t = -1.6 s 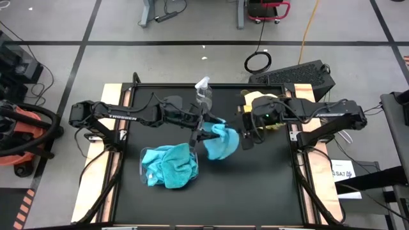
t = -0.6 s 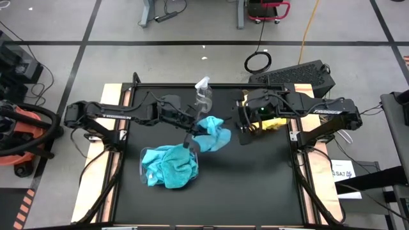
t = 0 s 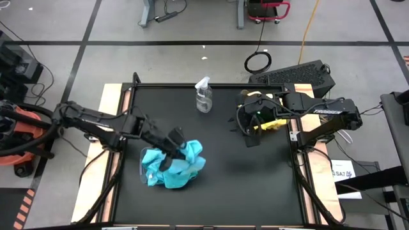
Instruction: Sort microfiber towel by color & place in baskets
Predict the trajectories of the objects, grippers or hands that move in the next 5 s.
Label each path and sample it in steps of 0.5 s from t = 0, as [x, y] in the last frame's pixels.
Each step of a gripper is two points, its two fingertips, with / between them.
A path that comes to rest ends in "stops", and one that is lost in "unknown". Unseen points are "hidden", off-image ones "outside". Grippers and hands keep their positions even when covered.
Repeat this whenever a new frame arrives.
teal microfiber towel: [187, 158] [178, 162] [171, 166] [171, 169] stops
teal towel pile: [169, 166] [168, 168] [167, 169] [167, 172] stops
robot's left gripper: [190, 159]/[190, 159] [179, 161]/[179, 161] [170, 165]/[170, 165] [172, 168]/[172, 170] [173, 170]/[172, 182] [169, 166]/[169, 178] [170, 164]/[169, 175] [172, 160]/[172, 171] [172, 159]/[173, 171] [173, 159]/[174, 170] [176, 154]/[176, 168]
robot's right gripper: [232, 130]/[230, 122] [232, 130]/[231, 122] [232, 130]/[231, 122] [233, 130]/[231, 122] [233, 131]/[232, 123] [233, 131]/[232, 123] [228, 140]/[225, 132] [204, 153]/[201, 146] [187, 160]/[183, 153] [182, 165]/[181, 162] [184, 167]/[184, 167]

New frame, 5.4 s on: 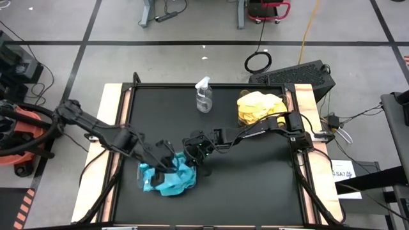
robot's left gripper: [175, 167]/[175, 172] [172, 179]/[172, 181] [173, 182]/[173, 184] [174, 176]/[174, 183] [171, 149]/[170, 158] [158, 125]/[160, 134] [154, 119]/[156, 128] [152, 118]/[154, 126] stops
robot's right gripper: [184, 168]/[184, 168] [188, 166]/[187, 165] [206, 155]/[203, 148] [232, 139]/[228, 131] [252, 130]/[248, 122] [264, 123]/[261, 114] [271, 121]/[269, 113] [264, 126]/[262, 119] [261, 126]/[260, 120] [259, 123]/[258, 118] [259, 119]/[260, 114]

